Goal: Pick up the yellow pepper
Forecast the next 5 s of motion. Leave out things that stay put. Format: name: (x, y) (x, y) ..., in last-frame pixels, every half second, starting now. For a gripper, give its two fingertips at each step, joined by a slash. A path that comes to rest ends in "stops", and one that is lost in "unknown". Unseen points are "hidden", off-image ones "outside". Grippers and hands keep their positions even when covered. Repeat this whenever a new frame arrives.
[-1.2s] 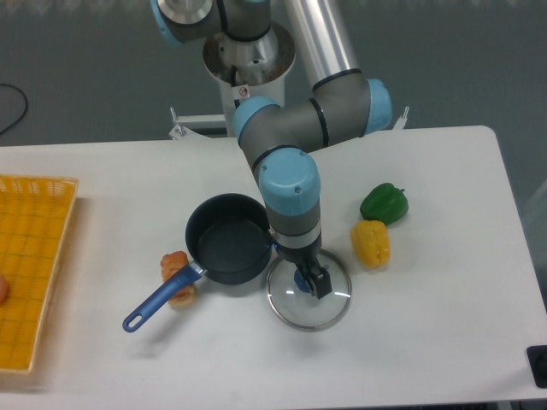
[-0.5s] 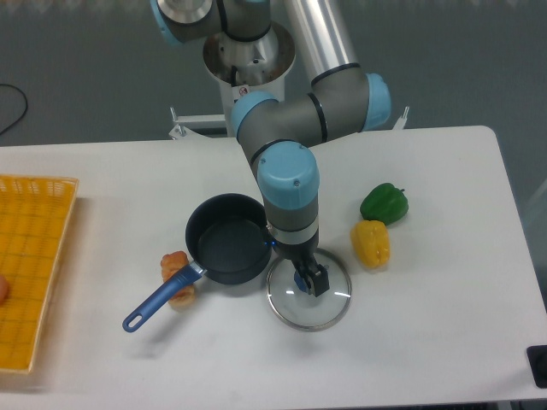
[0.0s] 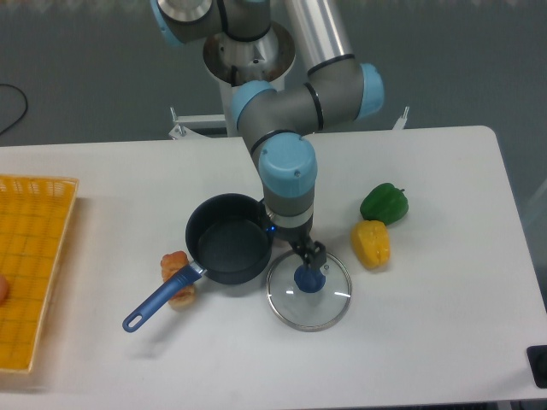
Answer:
yellow bell pepper: (370, 243) (370, 243) (370, 243) (370, 243) (370, 243) (375, 243) (376, 242) (374, 240) (362, 242) (338, 247) (320, 251)
gripper: (305, 264)/(274, 233) (336, 233)/(297, 211) (388, 215)/(343, 210) (401, 233)/(355, 233) (396, 243)/(352, 242) (400, 240)/(357, 239) (395, 240)/(363, 239) (391, 239)/(366, 239) (379, 246)/(351, 240) (352, 258)/(328, 242) (334, 255)/(315, 235)

